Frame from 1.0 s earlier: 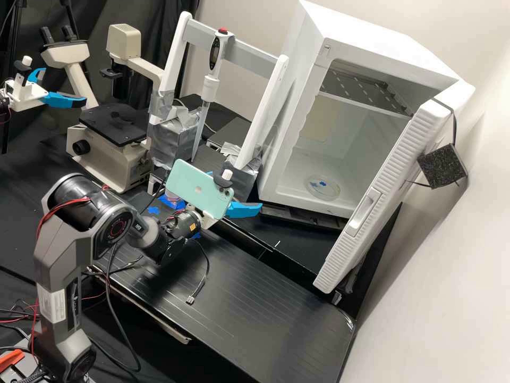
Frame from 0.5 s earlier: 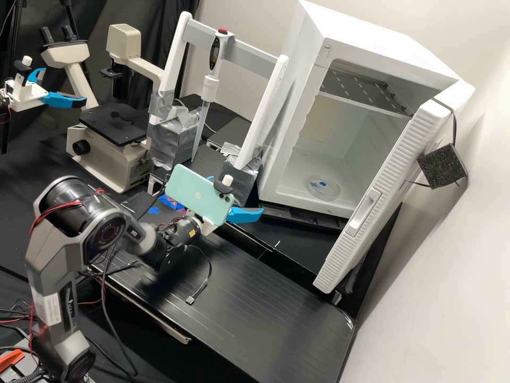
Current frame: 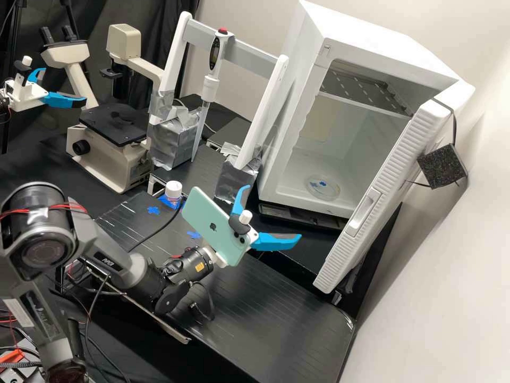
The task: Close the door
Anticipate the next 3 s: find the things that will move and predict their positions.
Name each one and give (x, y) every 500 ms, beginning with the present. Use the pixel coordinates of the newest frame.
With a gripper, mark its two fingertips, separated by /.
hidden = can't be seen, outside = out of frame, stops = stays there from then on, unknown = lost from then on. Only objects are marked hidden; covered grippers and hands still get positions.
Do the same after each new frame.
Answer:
white incubator door: (392, 188) (392, 188) (392, 188) (390, 187) (378, 170) (369, 155) (361, 140)
robot's right gripper: (298, 241)/(241, 185) (342, 279)/(289, 205) (368, 284)/(317, 215) (365, 273)/(313, 206) (328, 244)/(271, 184) (294, 210)/(231, 163) (291, 205)/(229, 160)

